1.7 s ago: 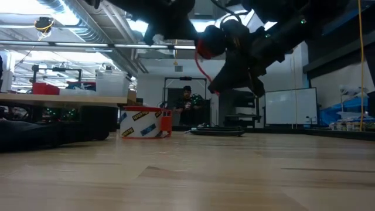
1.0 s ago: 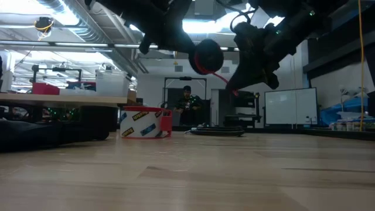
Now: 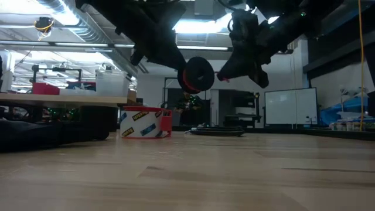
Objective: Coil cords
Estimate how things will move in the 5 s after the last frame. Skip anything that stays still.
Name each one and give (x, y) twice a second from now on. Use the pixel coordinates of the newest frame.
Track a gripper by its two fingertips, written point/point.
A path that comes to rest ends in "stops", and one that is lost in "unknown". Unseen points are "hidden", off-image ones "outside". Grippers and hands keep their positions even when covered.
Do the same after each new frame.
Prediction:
black spool: (196, 75) (203, 80) (208, 80) (211, 75) (214, 71) (214, 71) (213, 71) (214, 72) (214, 74) (215, 76) (185, 62)
red cord: (195, 79) (200, 82) (204, 82) (207, 78) (210, 75) (211, 74) (211, 75) (210, 76) (209, 78) (207, 80) (176, 63)
robot's left gripper: (187, 69)/(187, 69) (189, 81)/(189, 81) (198, 75)/(198, 75) (203, 68)/(203, 68) (204, 66)/(204, 66) (204, 66)/(204, 66) (203, 66)/(203, 66) (203, 67)/(203, 67) (204, 65)/(204, 65) (205, 71)/(205, 71) (180, 63)/(180, 63)
robot's right gripper: (219, 78)/(219, 79) (211, 62)/(211, 63) (206, 55)/(206, 56) (204, 52)/(204, 53) (201, 45)/(202, 49) (199, 51)/(201, 59) (200, 49)/(202, 57) (201, 46)/(203, 55) (209, 50)/(211, 59) (238, 83)/(240, 88) (273, 65)/(275, 68)

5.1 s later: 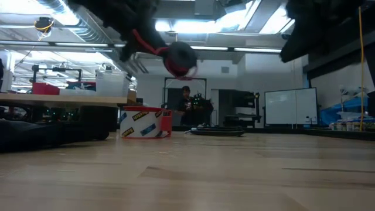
black spool: (179, 59) (146, 51) (141, 45) (163, 56) (194, 74) (221, 99) (217, 107) (195, 121) (183, 121) stops
red cord: (170, 60) (134, 51) (125, 47) (149, 57) (180, 75) (208, 102) (204, 110) (185, 127) (178, 127) stops
tape roll in red dispenser: (145, 123) (145, 123) (145, 123) (145, 123) (146, 123) (147, 124) (147, 124) (153, 124) (165, 123) (171, 123) (171, 123)
robot's left gripper: (173, 57)/(173, 57) (138, 52)/(138, 52) (130, 48)/(130, 48) (142, 54)/(142, 54) (181, 75)/(181, 75) (203, 104)/(203, 104) (202, 106)/(203, 104) (201, 108)/(203, 104) (203, 58)/(204, 57) (165, 11)/(165, 11) outside
robot's right gripper: (278, 59)/(280, 63) (297, 63)/(298, 68) (293, 57)/(292, 65) (294, 52)/(291, 60) (293, 60)/(291, 67) (293, 65)/(290, 72) (293, 65)/(290, 72) (293, 65)/(291, 72) (294, 65)/(292, 71) (298, 39)/(294, 47) (310, 23)/(304, 31)

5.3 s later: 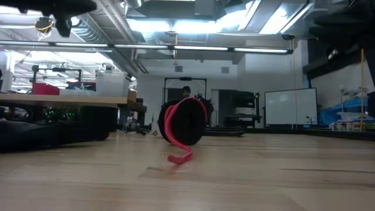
robot's left gripper: (100, 7)/(100, 6) (98, 20)/(98, 20) (100, 32)/(99, 31) (100, 33)/(99, 33) (100, 33)/(99, 33) (100, 33)/(99, 33) (100, 46)/(99, 46) stops
robot's right gripper: (314, 23)/(309, 31) (315, 20)/(310, 27) (324, 18)/(319, 24) (316, 34)/(311, 40) (309, 33)/(304, 38) (303, 34)/(299, 39) (299, 51)/(294, 55) (293, 57)/(290, 60) stops

